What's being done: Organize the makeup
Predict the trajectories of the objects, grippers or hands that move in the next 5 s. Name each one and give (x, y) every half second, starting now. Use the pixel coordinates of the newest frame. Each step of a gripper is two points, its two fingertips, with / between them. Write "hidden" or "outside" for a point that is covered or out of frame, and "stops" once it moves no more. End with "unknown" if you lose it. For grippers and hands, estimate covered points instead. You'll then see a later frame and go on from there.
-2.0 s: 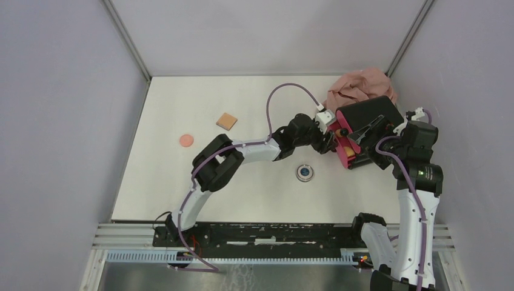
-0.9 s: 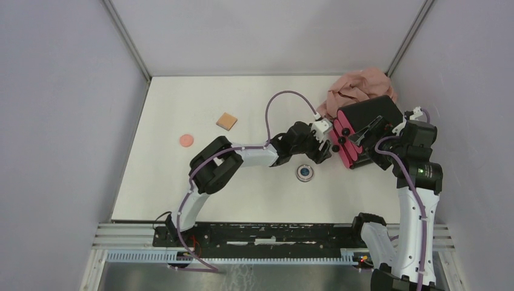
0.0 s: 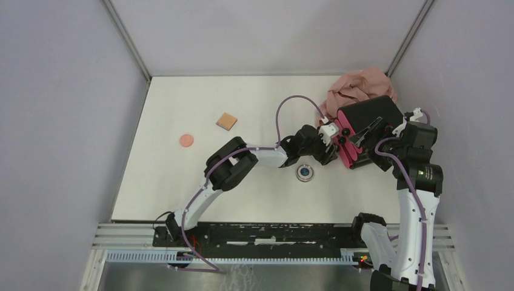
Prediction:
pink bottom drawer: (355, 145) (355, 145) (355, 145) (344, 149) (337, 152) (333, 154) stops
robot's left gripper: (329, 147)/(337, 157) (334, 146)/(340, 153) (338, 146)/(341, 151) (324, 153)/(328, 157) (317, 155)/(321, 160) (311, 158)/(315, 164) (304, 152)/(313, 162) (271, 136)/(286, 145) (242, 132)/(262, 136) (218, 118)/(237, 121) (216, 119)/(234, 124)

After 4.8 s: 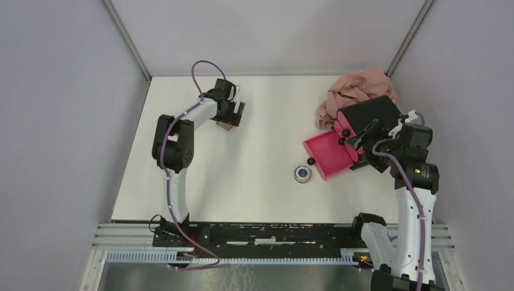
tan square makeup compact: (226, 121) (226, 121) (232, 128) (271, 138) (317, 133) (324, 144) (326, 149) stops
robot's left gripper: (217, 120)/(235, 125) (218, 119)/(234, 123) (227, 127)/(241, 130) (265, 135)/(279, 142) (308, 130)/(321, 139) (314, 144)/(326, 153) (320, 145)/(331, 154) (319, 143)/(334, 156) (300, 142)/(316, 157) (198, 135)/(219, 130) (173, 143)/(190, 133)

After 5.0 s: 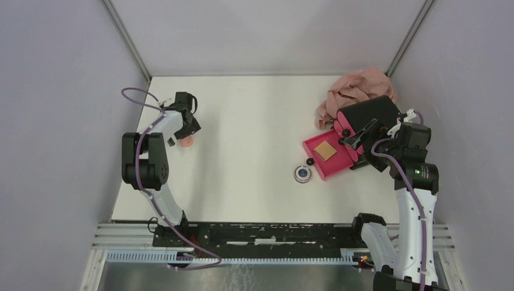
round peach makeup puff: (186, 140) (186, 141) (194, 140) (224, 138) hidden hidden (319, 151) (318, 152) hidden hidden hidden
robot's left gripper: (173, 144)/(190, 133) (178, 146)/(192, 136) (183, 144)/(193, 137) (232, 135)/(245, 132) (295, 136)/(309, 139) (316, 142)/(328, 147) (312, 146)/(329, 153) (310, 147)/(326, 156) (295, 171)/(310, 187) (294, 167)/(310, 181) (296, 169)/(308, 180)

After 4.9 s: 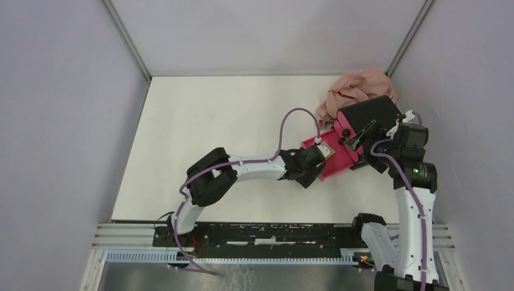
pink bottom drawer: (329, 154) (329, 154) (329, 154) (329, 154) (329, 154) (329, 154) (333, 153) (343, 149) (353, 146) (356, 145) (357, 145)
tan square makeup compact: (324, 152) hidden hidden hidden hidden (323, 151) (326, 150) (336, 146) hidden hidden hidden
robot's left gripper: (296, 169)/(308, 180) (323, 153)/(336, 164) (328, 158)/(340, 169) (331, 152)/(347, 165) (319, 157)/(334, 170) (292, 155)/(306, 169) (306, 161)/(311, 168) (317, 156)/(322, 162) (333, 148)/(337, 154) (340, 144)/(347, 152) (324, 151)/(332, 160)
robot's right gripper: (346, 142)/(363, 156) (358, 133)/(376, 148) (368, 132)/(387, 148) (365, 133)/(385, 149) (362, 133)/(381, 149) (360, 134)/(379, 150) stops

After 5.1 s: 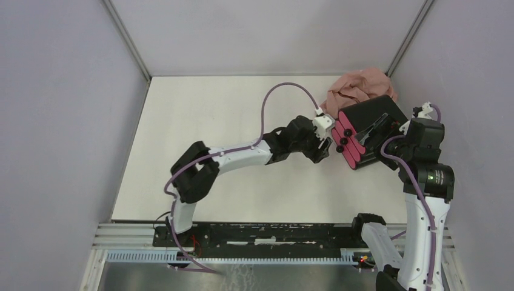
robot's left gripper: (317, 143)/(328, 154) (236, 118)/(256, 121) (214, 113)/(239, 114) stops

